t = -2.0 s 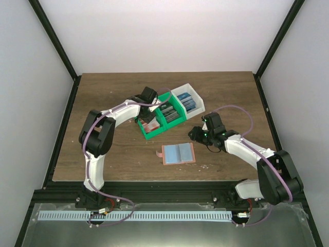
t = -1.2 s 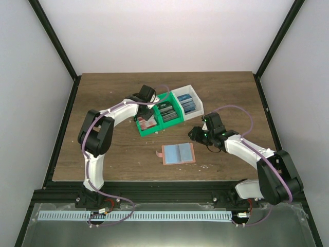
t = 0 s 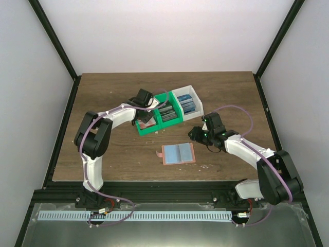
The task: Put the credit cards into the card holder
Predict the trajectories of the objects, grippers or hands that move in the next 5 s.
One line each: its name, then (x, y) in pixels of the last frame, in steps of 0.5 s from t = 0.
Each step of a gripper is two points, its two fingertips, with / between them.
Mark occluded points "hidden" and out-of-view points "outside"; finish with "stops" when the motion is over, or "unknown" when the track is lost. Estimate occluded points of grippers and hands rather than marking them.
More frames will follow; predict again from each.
red credit card: (147, 120) (147, 120) (147, 120) hidden hidden hidden hidden (150, 126) (149, 126) (148, 124) (148, 123)
robot's left gripper: (144, 112)/(147, 114) (144, 110)/(145, 111) (145, 108)/(147, 110) (149, 121)/(152, 124) (157, 128)/(160, 130) (149, 119)/(154, 124) (144, 117)/(149, 121) stops
robot's right gripper: (189, 134)/(196, 136) (187, 134)/(195, 136) (168, 126)/(178, 129) (165, 121)/(174, 127) (168, 122)/(177, 128) (171, 124)/(178, 128) stops

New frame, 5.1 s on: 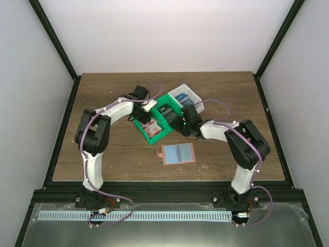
red credit card: (148, 123) (147, 123) (147, 122) (147, 122) (147, 122) (147, 122) (146, 122) (145, 121) (146, 122) (143, 118) (147, 109)
robot's left gripper: (145, 118)/(148, 120) (145, 119)/(147, 120) (143, 117)/(147, 119) (143, 117)/(148, 121) (145, 119)/(148, 121) (144, 118)/(147, 120) (143, 114)/(144, 115) (142, 113)/(142, 113) (142, 118)/(143, 118) (142, 113)/(142, 113) (146, 101)/(146, 101)
robot's right gripper: (171, 123)/(178, 128) (171, 123)/(178, 128) (171, 123)/(177, 127) (171, 123)/(177, 127) (171, 124)/(177, 127) (171, 124)/(177, 127) (171, 124)/(177, 127) (171, 123)/(177, 127) (171, 123)/(177, 127) (170, 123)/(178, 127) (161, 113)/(169, 113)

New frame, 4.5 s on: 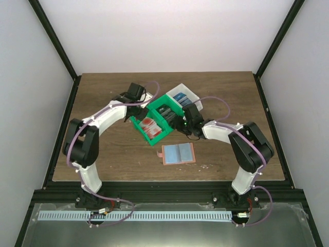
red credit card: (142, 118) (147, 108) (151, 102) (152, 104) (153, 102) (151, 102) (149, 101) (150, 105) (152, 107) (154, 109) (156, 112)
red credit card: hidden hidden (151, 102) (152, 104) (153, 102) (151, 102) (149, 101) (150, 105) (151, 107) (153, 109) (155, 112)
robot's left gripper: (142, 112)/(142, 112) (146, 100)/(146, 100) (154, 101)/(154, 101) (155, 102)/(155, 102) (150, 103)/(151, 101) (150, 104)/(150, 104) (148, 102)/(148, 102) (149, 107)/(149, 107) (148, 107)/(148, 107) (145, 109)/(146, 108) (148, 111)/(148, 110)
robot's right gripper: (170, 123)/(178, 126) (161, 113)/(169, 113) (154, 118)/(156, 118) (152, 117)/(152, 117) (152, 115)/(152, 115) (152, 116)/(152, 116) (151, 113)/(152, 114) (151, 106)/(152, 108) (151, 103)/(151, 104) (155, 107)/(155, 107) (155, 110)/(155, 110)

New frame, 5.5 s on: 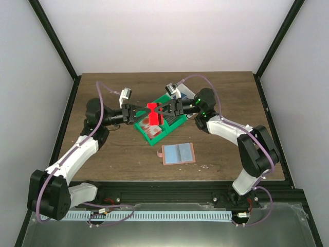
red credit card: (156, 114) (152, 110) (151, 109) (152, 109) (156, 109) (166, 109) (174, 117) (176, 121) (177, 123) (179, 128) (181, 139)
red credit card: (155, 114) (150, 110) (149, 110) (147, 110) (141, 109) (144, 111) (149, 120) (150, 123) hidden hidden hidden
robot's left gripper: (151, 111)/(151, 111) (145, 107)/(145, 107) (146, 107)/(146, 107) (144, 108)/(144, 108) (136, 107)/(136, 107) (139, 108)/(139, 108) (149, 121)/(149, 121) (147, 114)/(147, 114) (145, 117)/(146, 118) (146, 118)/(153, 122) (160, 139)/(168, 140)
robot's right gripper: (154, 111)/(154, 111) (154, 109)/(154, 109) (148, 107)/(148, 108) (151, 105)/(151, 106) (155, 105)/(155, 106) (166, 106)/(166, 106) (174, 116)/(174, 116) (175, 117)/(175, 117) (175, 118)/(175, 118) (179, 124)/(179, 124) (180, 136)/(180, 136)

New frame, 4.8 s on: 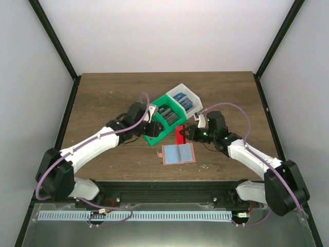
red credit card: (181, 135) (181, 148) (181, 152) (181, 152) stops
robot's left gripper: (154, 126)/(163, 128) (169, 152)/(173, 153) (167, 157)/(170, 158) (167, 157)/(170, 158) (167, 157)/(170, 157) (167, 157)/(169, 157) (165, 157)/(169, 158) (161, 159)/(165, 159) stops
robot's right gripper: (180, 132)/(180, 132) (180, 145)/(180, 145) (180, 150)/(180, 150) (179, 150)/(179, 150) (178, 150)/(178, 150) (175, 151)/(175, 151) (174, 152)/(175, 153) (175, 153)/(175, 153) (173, 154)/(173, 154) (173, 150)/(177, 152) (172, 150)/(178, 153)

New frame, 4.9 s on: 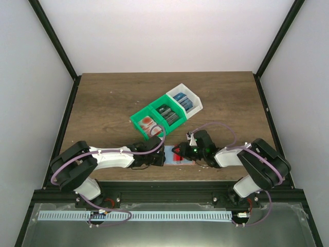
red credit card: (178, 153) (180, 153) (183, 154) (186, 155) (188, 155) (187, 155) (185, 156) (182, 156) stops
pink card holder with blue sleeves: (178, 155) (180, 155) (183, 155) (185, 156) (185, 156) (184, 156) (183, 157) stops
robot's right gripper: (172, 150)/(177, 153) (174, 150)/(180, 153) (178, 151)/(183, 154) (180, 152)/(186, 155) (183, 150)/(189, 154) (188, 155)/(188, 155) (186, 156)/(186, 156) (182, 156)/(182, 156) (180, 156)/(180, 156) (176, 154)/(180, 157) (176, 152)/(184, 156)

